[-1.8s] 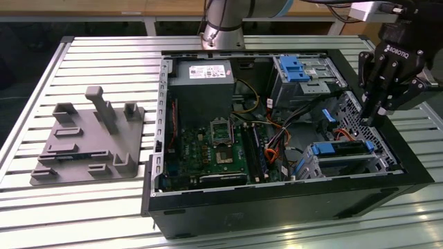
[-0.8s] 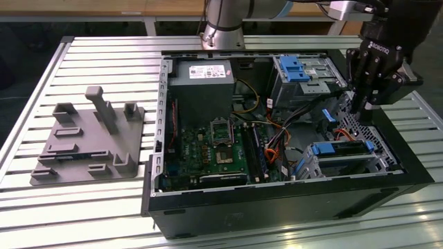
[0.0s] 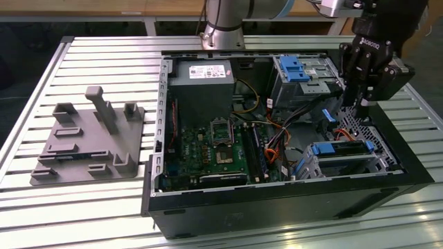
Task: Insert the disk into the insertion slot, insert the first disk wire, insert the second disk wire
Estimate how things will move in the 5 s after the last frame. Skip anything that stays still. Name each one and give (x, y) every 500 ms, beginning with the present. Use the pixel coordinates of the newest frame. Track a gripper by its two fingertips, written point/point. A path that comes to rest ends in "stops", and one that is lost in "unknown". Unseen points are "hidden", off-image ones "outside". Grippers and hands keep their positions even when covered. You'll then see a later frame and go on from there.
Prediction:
gripper: (346, 107)/(357, 117) (339, 108)/(349, 118) (332, 110)/(342, 120) (330, 113)/(340, 123) (330, 113)/(341, 123) (327, 113)/(338, 123) (327, 115)/(337, 125) (326, 116)/(337, 126) (326, 116)/(337, 127) (328, 118)/(336, 126) (329, 120)/(335, 126)

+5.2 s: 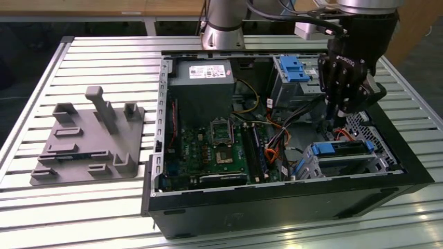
gripper: (329, 120)/(335, 126) (330, 122)/(335, 128) (329, 124)/(335, 130) (329, 125)/(335, 131) (329, 125)/(335, 131) (329, 126)/(335, 132) stops

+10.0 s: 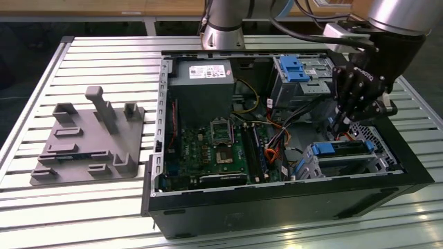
blue disk wire connector: (333, 124) (336, 125) (337, 126) (337, 126) (338, 126) (338, 126) (339, 127) stops
gripper: (337, 129)/(338, 131) (340, 129)/(341, 131) (341, 131)/(342, 133) (341, 132)/(343, 134) (342, 130)/(343, 132) (342, 130)/(344, 132) (342, 131)/(343, 132) (342, 131)/(343, 132) (343, 133)/(344, 134) (343, 136)/(344, 137) (343, 136)/(344, 138)

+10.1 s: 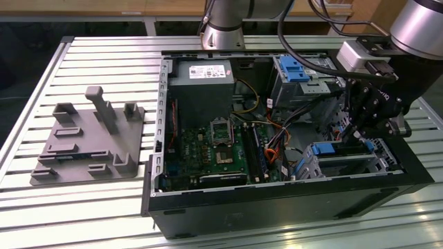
gripper: (346, 140)/(348, 142) (346, 141)/(348, 142) (346, 141)/(347, 143) (346, 141)/(347, 143) (347, 142)/(348, 144) (347, 143)/(348, 145) (347, 143)/(348, 145) (347, 144)/(348, 146) (346, 145)/(347, 147) (346, 143)/(349, 148) (350, 133)/(357, 144)

